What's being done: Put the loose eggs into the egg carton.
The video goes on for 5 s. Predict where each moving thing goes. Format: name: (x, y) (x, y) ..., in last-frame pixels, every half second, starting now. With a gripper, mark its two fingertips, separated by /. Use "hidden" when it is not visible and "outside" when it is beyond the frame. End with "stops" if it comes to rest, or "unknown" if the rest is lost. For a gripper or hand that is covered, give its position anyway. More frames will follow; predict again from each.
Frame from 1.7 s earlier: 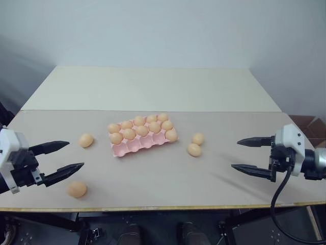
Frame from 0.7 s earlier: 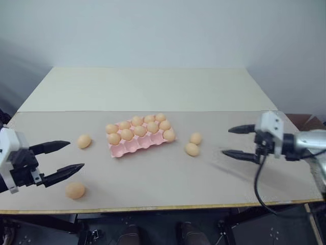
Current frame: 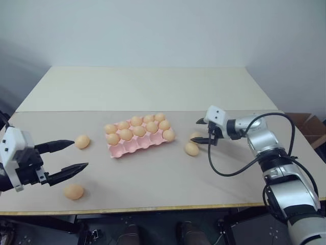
brown egg: (196, 138) (196, 135) (180, 128) (155, 128) (155, 138) stops
brown egg: (192, 150) (190, 151) (188, 151) (188, 151) (188, 151) (189, 152) (189, 152) (189, 151) (175, 145) (149, 137) (143, 141)
right gripper: (196, 123)/(190, 139) (196, 124)/(190, 138) (180, 121)/(175, 133) (156, 115)/(151, 131) (181, 120)/(176, 141) (221, 130)/(217, 154) (217, 135)/(213, 158) (190, 139)/(184, 156) (173, 138)/(169, 148) (149, 128)/(143, 141) (152, 122)/(144, 140)

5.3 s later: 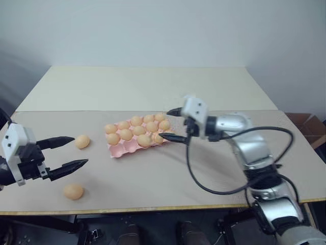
brown egg: (74, 191) (73, 192) (73, 192) (74, 192) (74, 191) (74, 191) (72, 189) (82, 168) (106, 133) (128, 136) (131, 144)
left gripper: (75, 138)/(89, 160) (74, 140)/(87, 161) (70, 150)/(79, 174) (62, 162)/(67, 190) (56, 179)/(60, 208) (77, 177)/(78, 203) (80, 181)/(80, 198) (90, 162)/(92, 175) (112, 127)/(117, 138) (129, 127)/(134, 139) (118, 124)/(127, 142)
right gripper: (166, 113)/(158, 134) (207, 135)/(208, 160) (210, 136)/(210, 162) (212, 137)/(212, 163) (212, 138)/(213, 164) (213, 139)/(214, 165) (214, 139)/(216, 166) (213, 137)/(216, 164) (210, 123)/(207, 148) (211, 123)/(206, 148) (213, 126)/(208, 150)

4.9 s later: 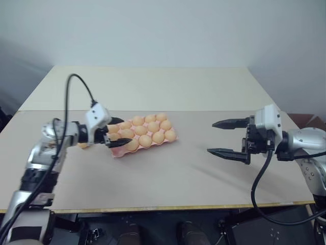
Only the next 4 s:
brown egg: (85, 141) (85, 141) (85, 141) (85, 141) (87, 140) (87, 138) (109, 139) (117, 146) (116, 148)
left gripper: (124, 121)/(132, 139) (92, 134)/(105, 153) (60, 147)/(77, 166) (60, 139)/(79, 153) (75, 132)/(93, 141) (85, 133)/(96, 139) (109, 134)/(118, 143) (114, 130)/(123, 146) (84, 135)/(96, 155)
right gripper: (212, 125)/(207, 150) (216, 128)/(211, 153) (219, 131)/(216, 156) (220, 131)/(216, 156) (219, 129)/(216, 154) (222, 129)/(218, 154) (223, 128)/(219, 154) (224, 127)/(219, 152) (224, 126)/(219, 150)

